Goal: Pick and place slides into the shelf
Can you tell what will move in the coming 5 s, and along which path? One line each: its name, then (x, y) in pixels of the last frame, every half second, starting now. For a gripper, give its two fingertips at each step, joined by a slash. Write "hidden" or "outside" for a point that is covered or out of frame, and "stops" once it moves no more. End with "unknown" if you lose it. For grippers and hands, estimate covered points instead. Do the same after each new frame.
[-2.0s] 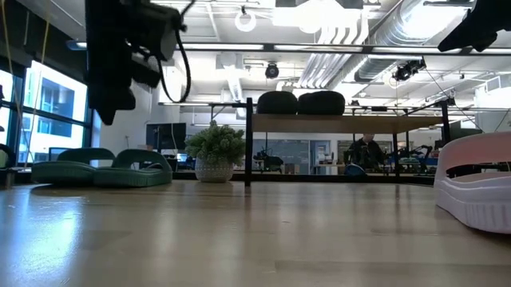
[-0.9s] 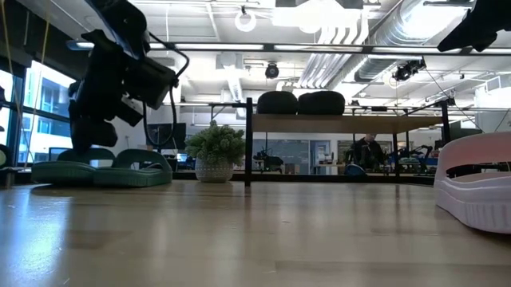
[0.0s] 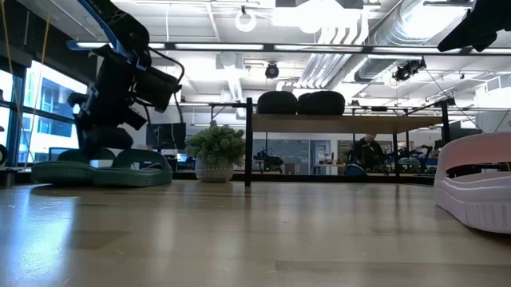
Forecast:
green slide sandal: (73, 167) (77, 167) (79, 167) (83, 164) (104, 129) (141, 61) hidden (262, 121) (275, 136) (279, 150) (276, 156)
robot's left gripper: (82, 154)/(86, 161) (95, 153)/(96, 160) (101, 153)/(99, 160) (101, 154)/(100, 155) (101, 132)/(101, 132) (164, 41)/(164, 41) outside (274, 86)/(274, 86) (290, 116)/(290, 116) (286, 131)/(286, 131) (284, 136)/(284, 136)

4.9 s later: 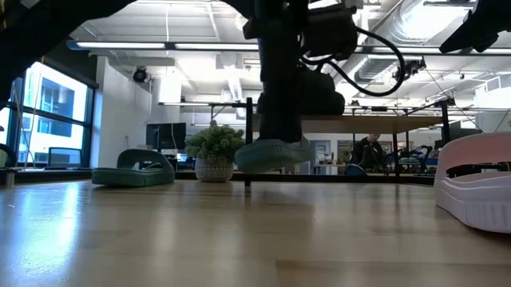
green slide sandal: (276, 153) (274, 167) (273, 170) (273, 172) (273, 172) (273, 172) (273, 172) (274, 172) (278, 172) (284, 172) (286, 172)
robot's left gripper: (284, 134)/(284, 134) (283, 147)/(283, 147) (285, 148)/(284, 150) (288, 145)/(286, 157) (286, 116)/(284, 129) (242, 118)/(237, 111) (224, 174)/(224, 174) (228, 193)/(228, 193) (250, 194)/(250, 194) (269, 193)/(269, 193) (274, 191)/(274, 191)
robot's right gripper: (442, 48)/(442, 50) (442, 48)/(442, 50) (442, 48)/(442, 50) (442, 48)/(442, 50) (443, 49)/(442, 50) (446, 50)/(445, 51) (447, 51)/(446, 52) (447, 51)/(446, 52) (446, 51)/(445, 52) (445, 51)/(445, 53) (437, 70)/(437, 71)

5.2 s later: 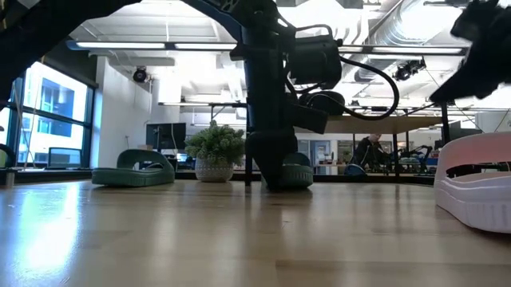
robot's left gripper: (274, 190)/(274, 190) (274, 190)/(274, 190) (273, 190)/(273, 190) (270, 190)/(270, 190) (263, 190)/(263, 190) (241, 161)/(241, 161) (211, 136)/(211, 136) (198, 119)/(198, 119) (190, 124)/(190, 124) (191, 127)/(191, 127) (199, 127)/(199, 127)
robot's right gripper: (430, 99)/(430, 100) (394, 139)/(394, 139) (362, 154)/(362, 154) (343, 175)/(343, 175) (328, 180)/(328, 180) (323, 174)/(323, 174) (320, 172)/(320, 172) (308, 168)/(308, 168) (312, 171)/(312, 171) (307, 169)/(307, 169) (316, 178)/(316, 178)

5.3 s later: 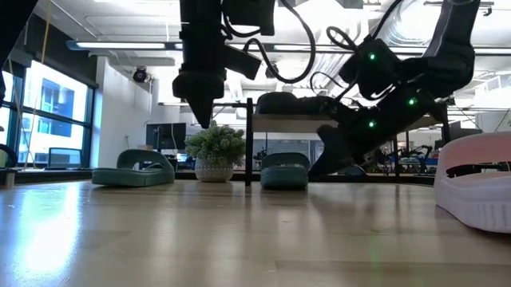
robot's left gripper: (206, 128)/(206, 128) (209, 129)/(209, 129) (205, 143)/(205, 143) (202, 116)/(202, 116) (181, 116)/(181, 116) (162, 121)/(162, 121) (140, 141)/(140, 141) (144, 136)/(141, 143) (147, 140)/(142, 151) (147, 145)/(143, 157) (145, 150)/(142, 161)
robot's right gripper: (310, 176)/(310, 176) (302, 186)/(302, 186) (306, 185)/(306, 185) (323, 153)/(323, 153) (376, 67)/(376, 67) (407, 38)/(407, 38) (402, 47)/(402, 47) stops

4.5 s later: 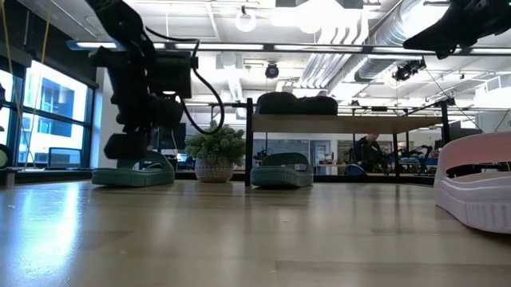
green slide sandal: (134, 170) (136, 170) (136, 170) (140, 157) (154, 87) (213, 28) (286, 19) (312, 92) (325, 139) (328, 156) (328, 160)
robot's left gripper: (147, 145)/(143, 157) (145, 150)/(142, 161) (145, 159)/(144, 162) (145, 159)/(145, 159) (162, 95)/(162, 95) outside outside (339, 81)/(339, 81) (335, 138)/(335, 138) (336, 133)/(336, 133) (348, 144)/(348, 144)

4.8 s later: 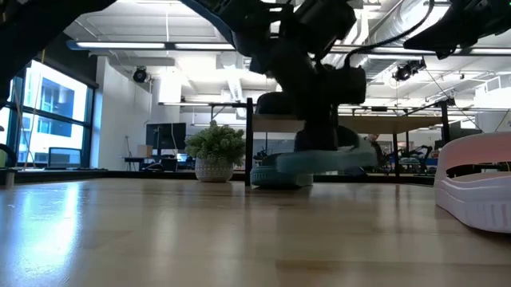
green slide sandal: (327, 155) (331, 167) (330, 171) stops
robot's left gripper: (338, 136)/(338, 136) (343, 152)/(343, 152) (335, 154)/(335, 154) (334, 152)/(334, 155) (338, 141)/(337, 155) (341, 112)/(340, 131) (291, 74)/(293, 88) (243, 74)/(244, 85) (218, 76)/(220, 85) (211, 103)/(212, 113) (219, 109)/(219, 118)
robot's right gripper: (403, 48)/(403, 48) (402, 48)/(402, 48) (402, 48)/(402, 48) (402, 48)/(402, 48) (402, 48)/(402, 48) (403, 48)/(403, 48) (403, 49)/(403, 49) (386, 85)/(386, 85) (396, 132)/(396, 132) (385, 164)/(385, 164) (373, 187)/(373, 187)

